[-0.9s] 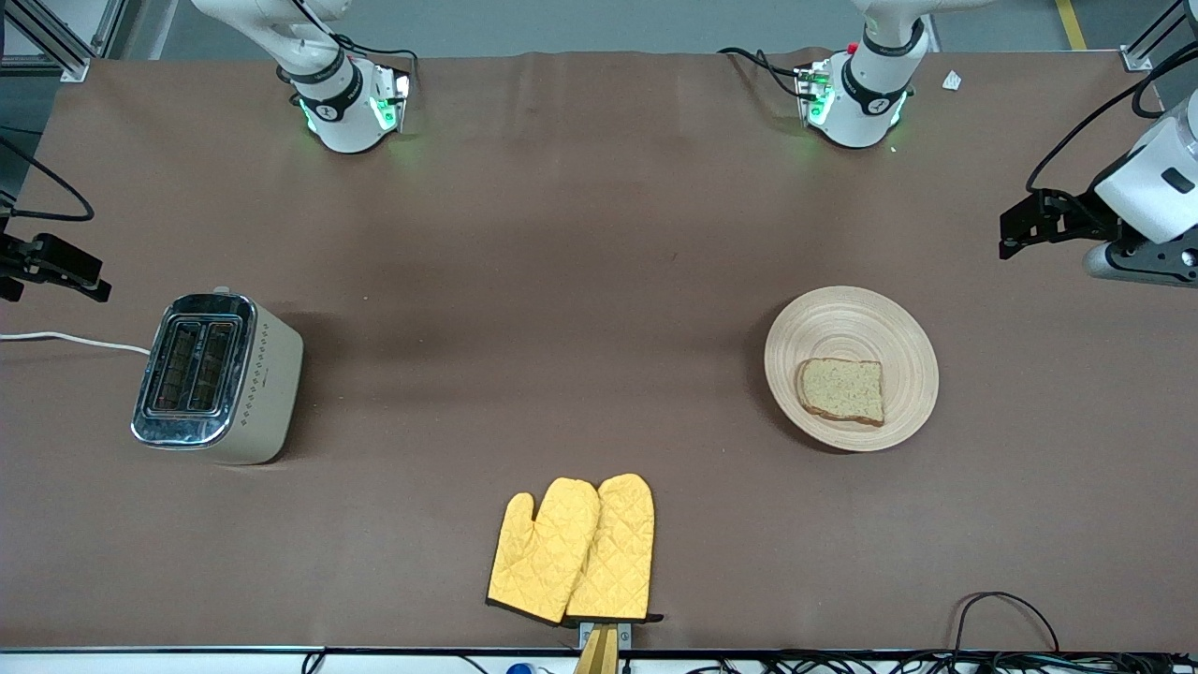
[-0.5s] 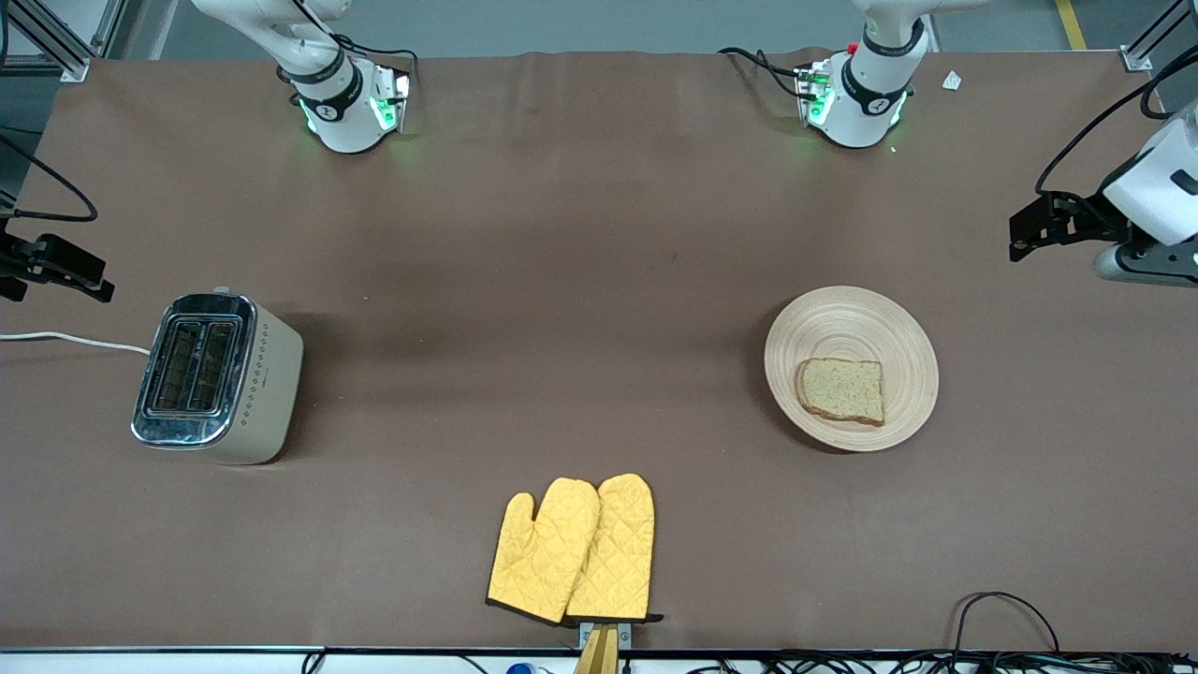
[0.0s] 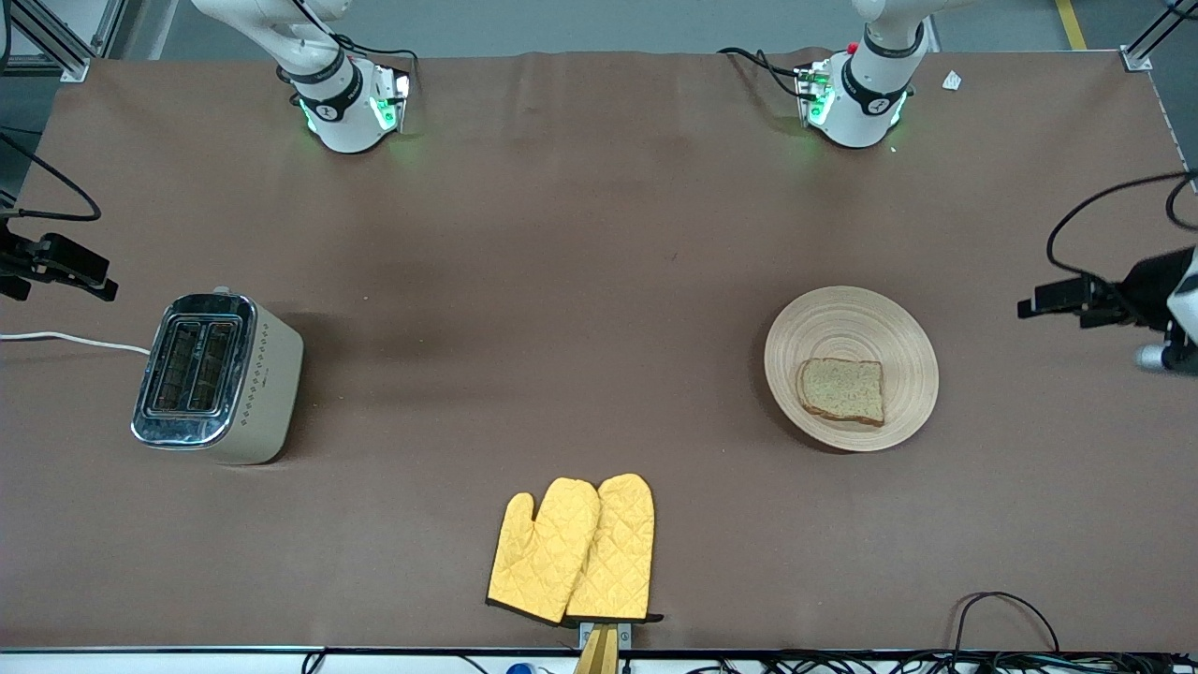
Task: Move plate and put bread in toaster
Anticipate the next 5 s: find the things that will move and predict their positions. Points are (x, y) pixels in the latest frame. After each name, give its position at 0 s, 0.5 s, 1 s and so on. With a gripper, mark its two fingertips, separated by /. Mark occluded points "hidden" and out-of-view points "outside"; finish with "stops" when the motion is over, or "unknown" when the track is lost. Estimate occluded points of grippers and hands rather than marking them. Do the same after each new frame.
round wooden plate: (852, 369) (852, 369) (852, 369) (849, 368) (821, 363) (723, 389) (550, 390) (483, 364) stops
slice of bread: (842, 391) (842, 391) (842, 391) (839, 390) (809, 385) (712, 411) (542, 411) (477, 383) stops
robot's left gripper: (1021, 312)/(1077, 322) (985, 370)/(1003, 378) (940, 377)/(948, 387) (921, 377)/(925, 386) (908, 379)/(909, 381) (806, 405)/(807, 406) (623, 402)/(625, 403) (547, 357)/(550, 358) (569, 381)/(587, 384) (726, 393)/(752, 400) (864, 373)/(912, 396)
robot's right gripper: (29, 293)/(110, 293) (36, 292)/(117, 292) (43, 292)/(124, 292) (44, 293)/(125, 292) (64, 294)/(145, 291) (83, 294)/(163, 290) (248, 326)/(311, 330) (330, 363)/(381, 369) (392, 362)/(439, 368) (416, 369)/(456, 373) (433, 372)/(456, 374)

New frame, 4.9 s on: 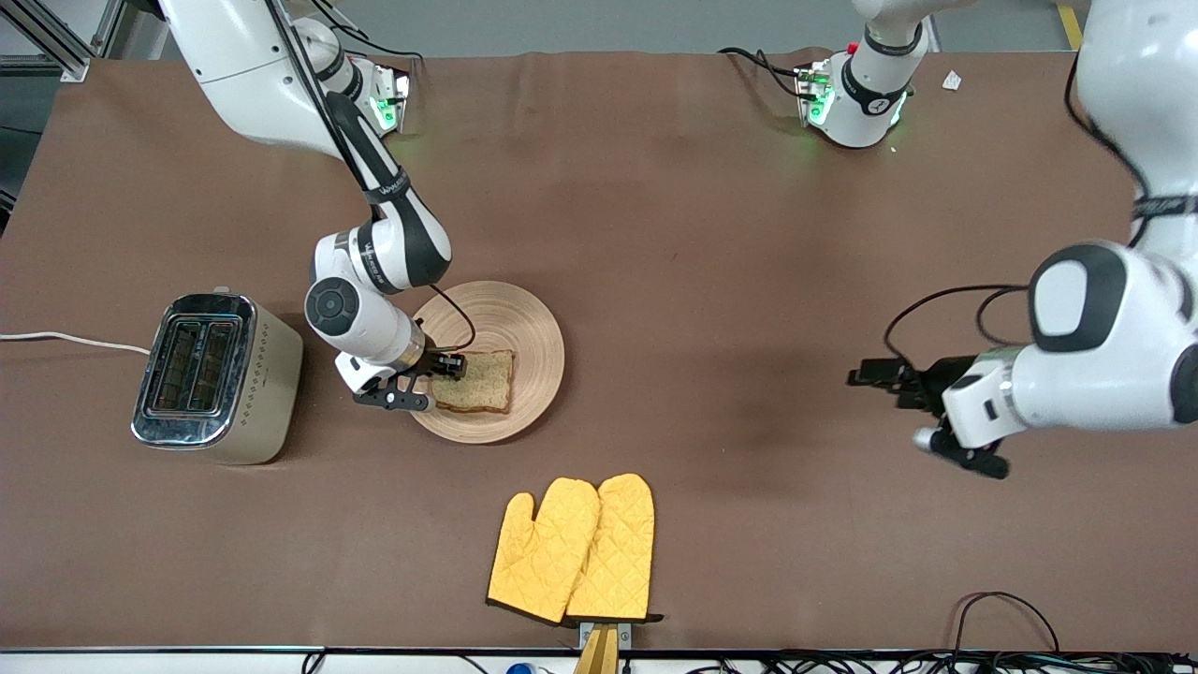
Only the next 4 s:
slice of bread: (472, 382) (468, 372) (359, 334) (215, 335) (158, 348) (194, 372) (201, 374) stops
robot's left gripper: (850, 379)/(895, 399) (953, 291)/(1029, 306) (962, 281)/(1044, 291) (958, 274)/(1041, 287) (968, 272)/(1052, 285) (977, 271)/(1061, 283) (984, 270)/(1069, 283) stops
robot's right gripper: (431, 372)/(456, 374) (432, 355)/(440, 356) (319, 303)/(324, 303) (162, 299)/(169, 300) (91, 306)/(98, 307) (137, 337)/(143, 339) (170, 359)/(186, 363) (160, 352)/(224, 375) (45, 300)/(118, 313)

